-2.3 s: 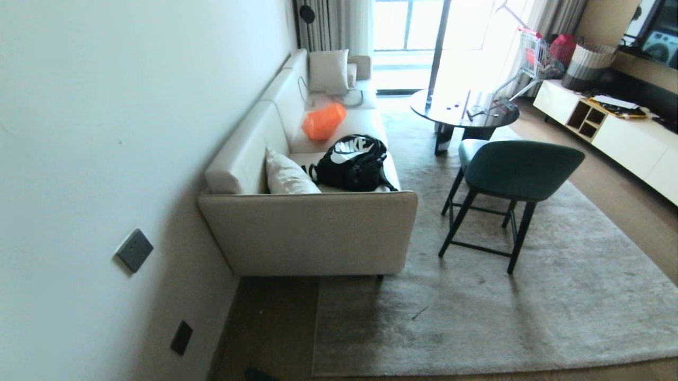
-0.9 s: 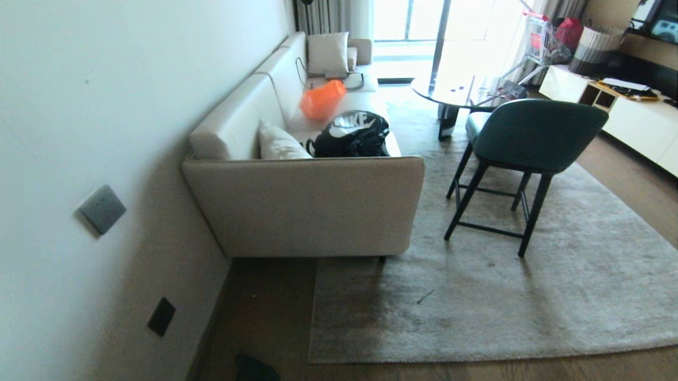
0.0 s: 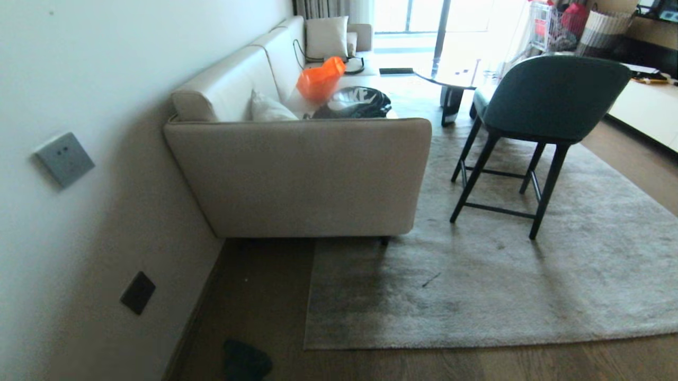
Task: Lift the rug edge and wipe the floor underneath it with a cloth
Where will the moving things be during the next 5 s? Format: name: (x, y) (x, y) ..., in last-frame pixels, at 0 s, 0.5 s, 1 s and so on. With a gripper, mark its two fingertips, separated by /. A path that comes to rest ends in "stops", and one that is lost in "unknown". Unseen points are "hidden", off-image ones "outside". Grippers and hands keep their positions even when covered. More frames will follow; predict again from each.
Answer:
dark grey cloth: (247, 366) (246, 365) (245, 365) (245, 364) (245, 364) (245, 364) (244, 359) (244, 354) (243, 342) (242, 328) (241, 315)

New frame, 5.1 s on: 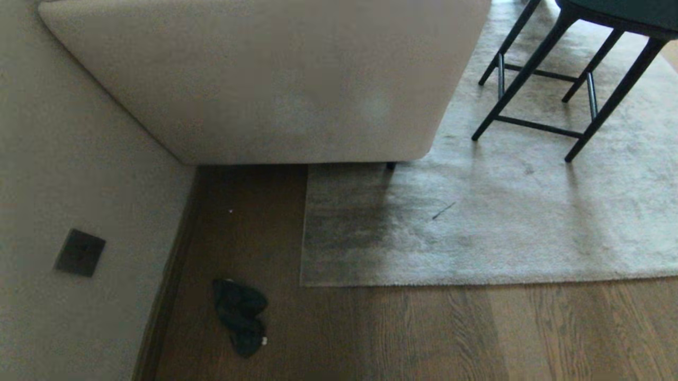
dark grey cloth: (240, 313) (236, 300) (232, 288) (226, 275) (219, 264) (211, 253) (200, 242) (187, 234) (181, 231) stops

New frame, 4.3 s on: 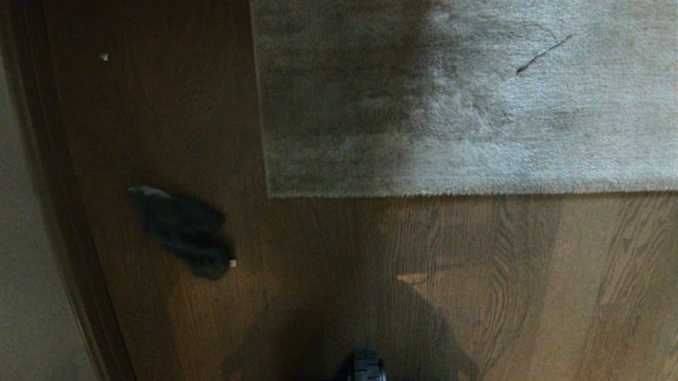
robot's left gripper: outside outside outside outside outside outside outside outside (117, 327)/(119, 326) (100, 301)/(116, 297) (87, 316)/(134, 303)

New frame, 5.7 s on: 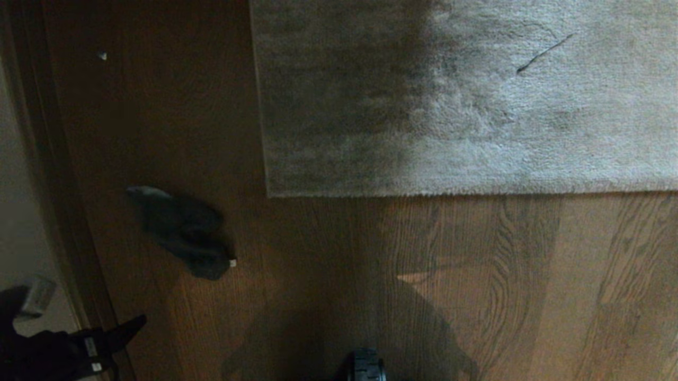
robot's left gripper: (93, 328)/(150, 313) (109, 323)/(164, 309) (129, 306)/(181, 295) (145, 274)/(192, 266) (151, 271)/(198, 264) (168, 264)/(212, 260) (177, 255)/(220, 251) (182, 248)/(223, 244) (180, 244)/(222, 240) (171, 230)/(214, 228) (170, 225)/(214, 226)

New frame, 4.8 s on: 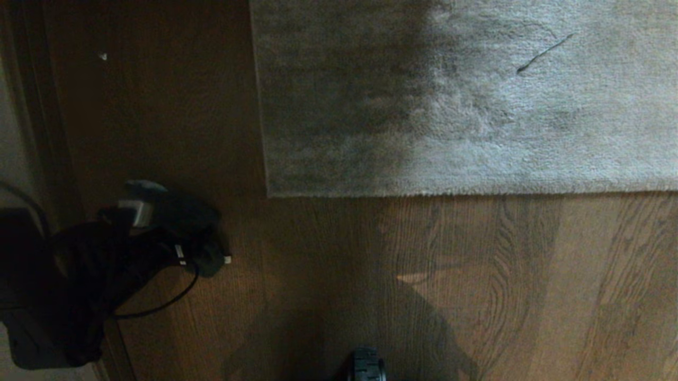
dark grey cloth: (178, 225) (178, 224) (178, 224) (182, 227) (186, 226) (178, 225) (163, 227) (150, 231) (160, 239) (167, 234) (168, 235)
robot's left gripper: (170, 225)/(214, 225) (172, 224)/(215, 226) (176, 224)/(211, 225) (194, 227)/(196, 227) (191, 227)/(193, 227) (178, 226)/(180, 227) (145, 230)/(148, 230) (135, 234)/(138, 234) (146, 240)/(149, 240) (153, 236)/(155, 236) (156, 236)/(158, 236)

